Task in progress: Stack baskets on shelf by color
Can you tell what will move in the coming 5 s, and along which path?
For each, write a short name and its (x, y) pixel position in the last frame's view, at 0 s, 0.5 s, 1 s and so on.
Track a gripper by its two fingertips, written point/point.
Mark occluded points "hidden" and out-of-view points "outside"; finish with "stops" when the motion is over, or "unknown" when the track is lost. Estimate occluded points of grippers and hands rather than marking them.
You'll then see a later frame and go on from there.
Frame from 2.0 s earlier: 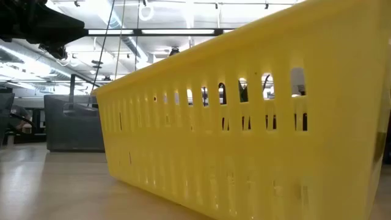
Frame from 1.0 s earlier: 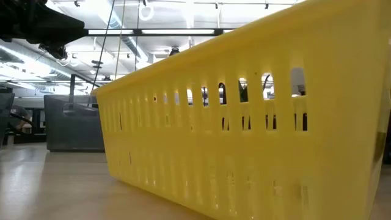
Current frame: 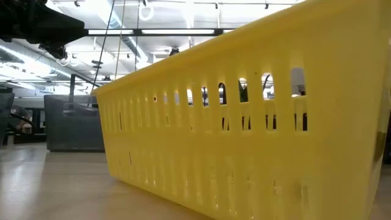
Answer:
robot's right gripper: (309, 13)/(305, 19) (309, 13)/(305, 19) outside (307, 7)/(303, 15) (319, 47)/(315, 55) (318, 67)/(313, 71) (322, 85)/(316, 85) (357, 94)/(354, 93) (349, 110)/(346, 107) (350, 121)/(349, 119) (358, 128)/(357, 128)

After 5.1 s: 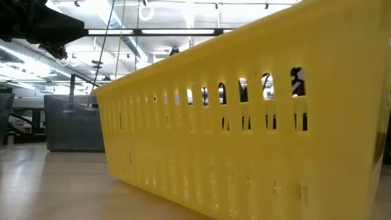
black slotted plastic basket: (339, 131) (339, 131) (339, 131) (339, 131) (339, 131) (337, 131) (335, 131) stops
robot's right gripper: (358, 124)/(358, 124) (328, 81)/(328, 81) (315, 49)/(315, 49) (305, 51)/(305, 51) (268, 22)/(268, 22) (274, 69)/(274, 70) (272, 79)/(273, 79) (280, 69)/(297, 74) (296, 80)/(307, 80) (279, 73)/(290, 74) (320, 58)/(326, 58)

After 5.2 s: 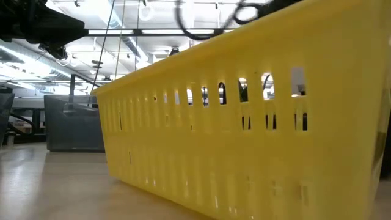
robot's right gripper: (336, 71)/(343, 71) (359, 102)/(370, 100) (349, 130)/(357, 129) (354, 133)/(355, 133) (341, 99)/(342, 99) (313, 60)/(313, 61) (307, 73)/(307, 73) (315, 87)/(315, 87) (325, 88)/(327, 89) (320, 83)/(326, 87) (284, 90)/(284, 90)

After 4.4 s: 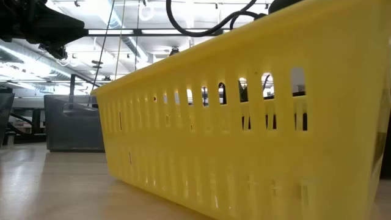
yellow slotted plastic basket: hidden hidden hidden hidden (202, 107) (226, 82) (254, 95) (275, 113) hidden hidden hidden
robot's right gripper: (324, 86)/(329, 89) (287, 87)/(287, 88) (236, 94)/(236, 97) (215, 130)/(211, 127) (205, 111)/(205, 111) (228, 72)/(227, 72) (263, 82)/(263, 82) (283, 103)/(283, 103) (284, 103)/(280, 102) (246, 72)/(246, 75) (175, 49)/(180, 58)

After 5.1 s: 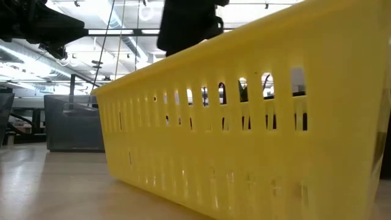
yellow slotted plastic basket: (250, 122) (250, 122) (250, 122) (247, 122) (222, 62) (202, 13) (229, 49) (256, 85) (273, 102) (282, 112) hidden
robot's right gripper: (167, 48)/(173, 59) (225, 68)/(235, 78) (227, 106)/(236, 110) (224, 129)/(229, 129) (202, 106)/(203, 107) (189, 21)/(190, 21) (218, 44)/(218, 44) (235, 75)/(235, 75) (251, 83)/(251, 83) (262, 95)/(261, 96) (256, 85)/(255, 87)

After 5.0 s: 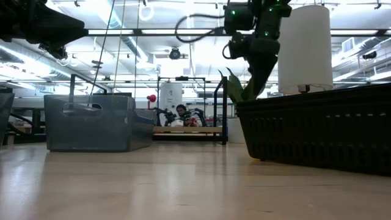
yellow slotted plastic basket: hidden hidden hidden hidden hidden hidden (228, 72) (187, 69) (189, 97) (201, 107) (202, 111)
yellow slotted plastic basket: hidden hidden hidden hidden hidden hidden (228, 76) (187, 72) (188, 99) (200, 109) (202, 113)
robot's right gripper: (256, 85)/(255, 87) (292, 82)/(287, 83) (332, 83)/(309, 86) (348, 110)/(322, 111) (333, 126)/(314, 125) (312, 116)/(310, 116) (241, 54)/(240, 54) (168, 59)/(168, 59) (181, 94)/(181, 94) (194, 103)/(194, 103) (193, 105)/(193, 105)

